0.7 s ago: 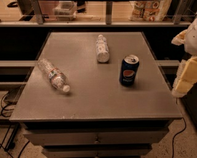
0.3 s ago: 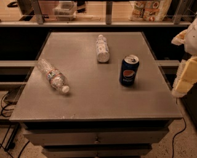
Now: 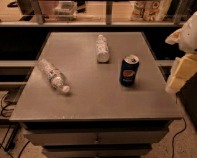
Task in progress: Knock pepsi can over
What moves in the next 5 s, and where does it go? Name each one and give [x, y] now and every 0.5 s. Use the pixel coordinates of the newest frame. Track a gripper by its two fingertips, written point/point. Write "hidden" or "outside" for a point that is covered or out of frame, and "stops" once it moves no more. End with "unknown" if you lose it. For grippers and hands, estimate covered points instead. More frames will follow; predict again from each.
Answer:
blue Pepsi can: [129, 70] [129, 70] [129, 70] [129, 70] [129, 69] [127, 67] [124, 64] [119, 62] [119, 67] [123, 71] [124, 73]
white robot gripper with yellow fingers: [170, 90]/[166, 41] [153, 88]/[151, 43] [140, 87]/[140, 44] [131, 85]/[135, 45] [128, 79]/[132, 51] [125, 73]/[127, 56] [121, 70]/[123, 54] [119, 70]/[119, 52] [119, 75]/[119, 59] [123, 78]/[121, 62] [127, 79]/[119, 58]

